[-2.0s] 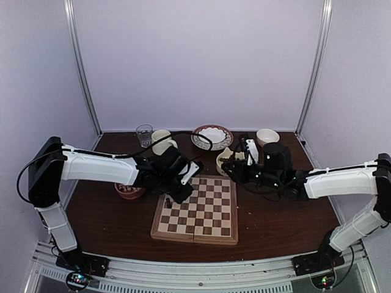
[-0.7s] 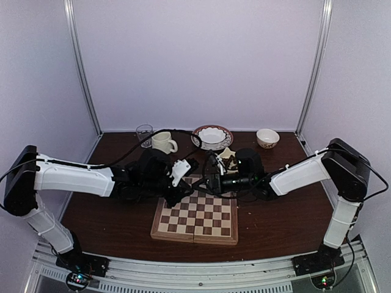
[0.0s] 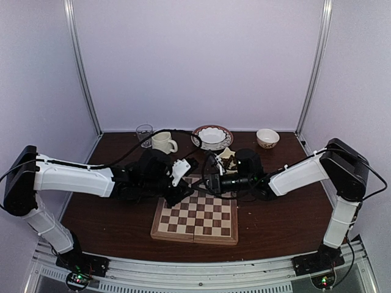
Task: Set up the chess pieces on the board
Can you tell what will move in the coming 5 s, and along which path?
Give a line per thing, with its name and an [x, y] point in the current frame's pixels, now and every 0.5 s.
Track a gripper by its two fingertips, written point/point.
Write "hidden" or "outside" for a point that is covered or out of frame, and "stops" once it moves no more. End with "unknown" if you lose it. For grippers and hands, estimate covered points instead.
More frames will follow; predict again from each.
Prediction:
stout dark chess piece: [193, 187] hidden hidden hidden hidden [172, 228] stops
robot's left gripper: [188, 186]/[193, 192] [173, 174]/[184, 183] [145, 166]/[158, 170] [141, 164]/[154, 167] [141, 164]/[154, 167] [141, 164]/[155, 167] [142, 164]/[155, 168] [142, 164]/[155, 168] [144, 167]/[157, 171] [146, 168]/[159, 172] [148, 170]/[161, 174]
robot's right gripper: [192, 187]/[193, 187] [202, 185]/[204, 184] [186, 196]/[188, 195] [179, 208]/[181, 206] [171, 223]/[172, 221] [170, 227]/[171, 224] [168, 231]/[172, 220] [192, 183]/[199, 178] [232, 149]/[239, 148] [230, 157]/[236, 156] [230, 158]/[235, 158]

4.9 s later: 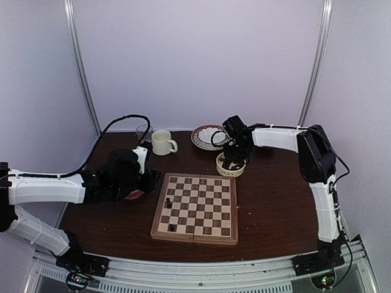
small dark chess pawn: hidden hidden hidden hidden hidden [200, 170] [190, 184] [189, 188] stops
tall dark chess piece: hidden hidden hidden hidden hidden [208, 184] [201, 195] hidden hidden hidden hidden
robot's left gripper: [148, 170]/[160, 174] [148, 170]/[161, 174] [148, 170]/[161, 174] [149, 170]/[162, 174] [169, 174]/[179, 180] [179, 178]/[186, 186] [181, 182]/[187, 187] [184, 185]/[188, 188] [185, 186]/[188, 189] stops
robot's right gripper: [230, 157]/[236, 157] [229, 160]/[233, 159] [232, 154]/[236, 154] [223, 151]/[227, 150] [208, 169]/[211, 168] [199, 174]/[201, 172] [191, 189]/[193, 185] [188, 194]/[190, 190] stops

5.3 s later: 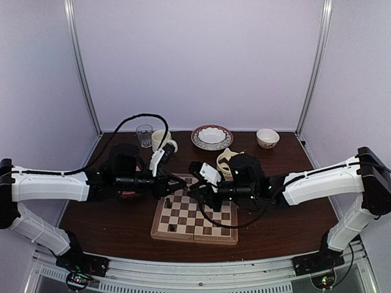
small dark chess pawn: [186, 188] [182, 198] hidden hidden hidden hidden hidden hidden hidden hidden [173, 218]
robot's left gripper: [184, 183]/[185, 184] [180, 193]/[181, 194] [179, 198]/[180, 200] [177, 210]/[178, 211] [175, 215]/[176, 216] [174, 214]/[176, 216] [175, 214]/[176, 216] [174, 214]/[176, 216] [174, 213]/[177, 217] [175, 214]/[178, 218] [172, 204]/[179, 212]
robot's right gripper: [188, 194]/[190, 190] [194, 194]/[196, 190] [202, 183]/[205, 180] [204, 179]/[208, 175] stops

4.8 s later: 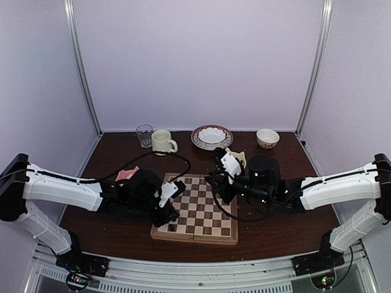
tall dark chess piece: hidden [211, 182] [206, 178] [205, 177] [205, 176] [205, 177] [203, 179] [200, 184] [197, 188] [199, 193] [199, 195]
robot's left gripper: [174, 210]/[179, 216] [181, 184]/[190, 193] [203, 181]/[210, 190] [206, 184]/[211, 189] [208, 185]/[210, 188] [204, 178]/[208, 182] [203, 180]/[205, 183] [196, 191]/[197, 194] [193, 195]/[195, 198] [196, 199]/[197, 202] [195, 201]/[196, 204]
robot's right gripper: [206, 178]/[209, 175] [206, 170]/[209, 169] [202, 166]/[205, 165] [200, 165]/[203, 164] [199, 164]/[202, 164] [200, 165]/[203, 164] [198, 167]/[204, 165] [208, 163]/[215, 159] [204, 187]/[208, 184] [200, 194]/[204, 192] [199, 196]/[200, 195]

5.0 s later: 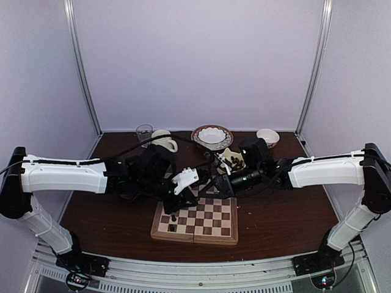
tall dark chess piece: [199, 195] [200, 195] [201, 187] [200, 186] [200, 187] [201, 187] [202, 184] stops
robot's left gripper: [195, 201]/[196, 204] [185, 185]/[192, 201] [192, 181]/[195, 192] [198, 189]/[199, 196] [198, 190]/[199, 195] [197, 184]/[198, 189] [198, 181]/[199, 185] [199, 181]/[199, 185] [199, 181]/[200, 186] [199, 183]/[200, 186] [199, 184]/[199, 186]
robot's right gripper: [199, 196]/[200, 195] [203, 194]/[204, 193] [207, 184]/[207, 182] [206, 184]/[206, 182] [205, 185]/[205, 182] [205, 186]/[205, 184] [206, 184]/[207, 181] [209, 179]/[209, 176] [207, 182]/[207, 179] [207, 182]/[207, 180] [207, 184]/[208, 175]

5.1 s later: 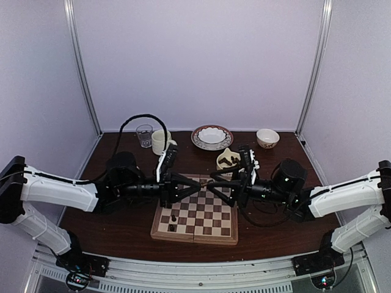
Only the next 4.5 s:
tall dark chess piece: [205, 184] [189, 164] hidden hidden [157, 189] [164, 192] [167, 195] [168, 196] [170, 197] [171, 197]
robot's left gripper: [199, 185]/[200, 187] [175, 170]/[177, 171] [138, 189]/[141, 191] [148, 185]/[150, 187] [156, 186]/[158, 188] [161, 189]/[163, 190] [163, 191]/[165, 193] [164, 192]/[166, 194] [164, 192]/[169, 196] [165, 191]/[170, 195]
robot's right gripper: [208, 185]/[211, 174] [229, 172]/[239, 160] [228, 175]/[240, 164] stops

